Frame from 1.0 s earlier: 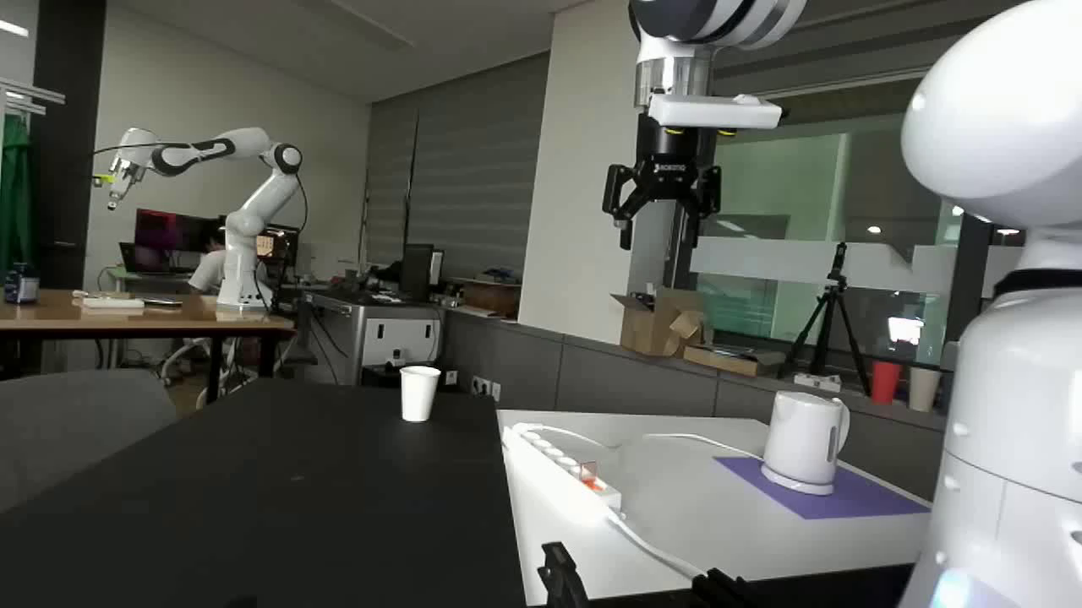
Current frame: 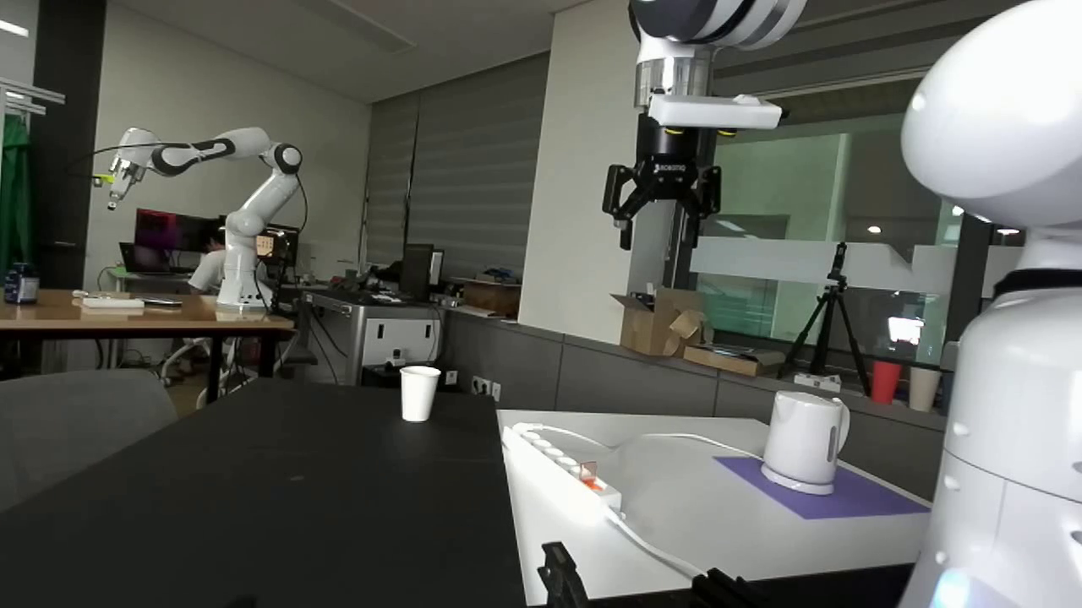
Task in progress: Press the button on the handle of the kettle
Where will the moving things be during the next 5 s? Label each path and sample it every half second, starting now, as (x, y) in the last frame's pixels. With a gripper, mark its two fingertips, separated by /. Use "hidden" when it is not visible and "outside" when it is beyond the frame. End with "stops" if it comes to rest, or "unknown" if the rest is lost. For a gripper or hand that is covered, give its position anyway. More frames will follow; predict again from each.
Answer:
gripper: (685, 245)/(626, 247) (723, 242)/(665, 246) (850, 239)/(787, 250) (881, 251)/(816, 261) (881, 251)/(816, 261) (888, 254)/(825, 261) (909, 273)/(856, 277) (901, 308)/(881, 307) (868, 334)/(868, 334) (866, 336)/(865, 336) (860, 347)/(860, 347)

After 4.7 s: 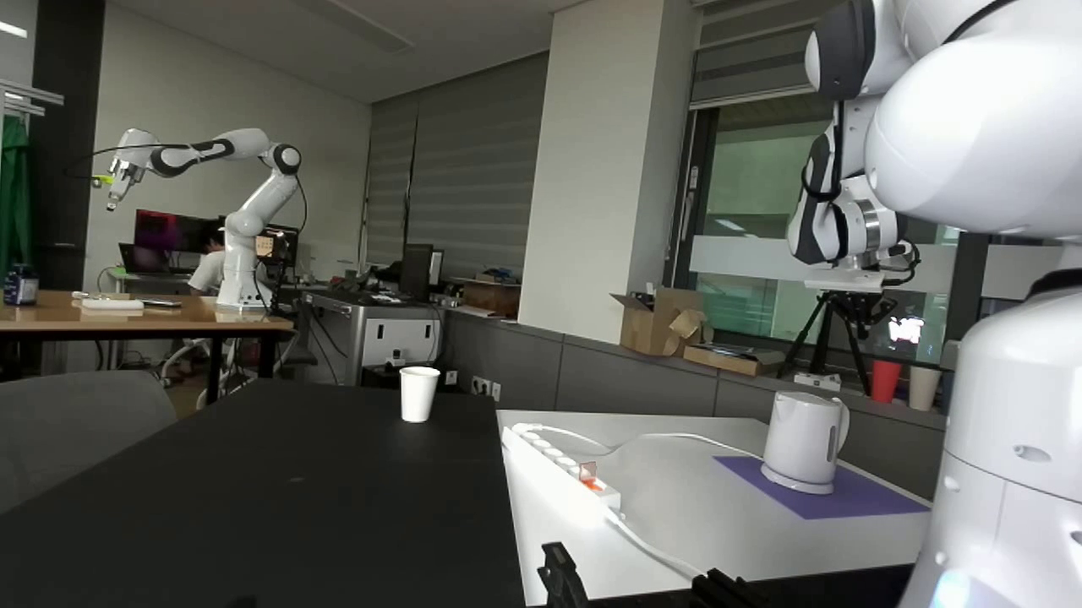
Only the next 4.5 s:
gripper: (865, 336)/(865, 336) (854, 364)/(854, 364) (847, 383)/(846, 383) (844, 391)/(844, 391) (843, 396)/(843, 396) (841, 397)/(840, 397) (833, 393)/(833, 393) (833, 361)/(828, 360) (834, 347)/(807, 344) (837, 327)/(795, 326)

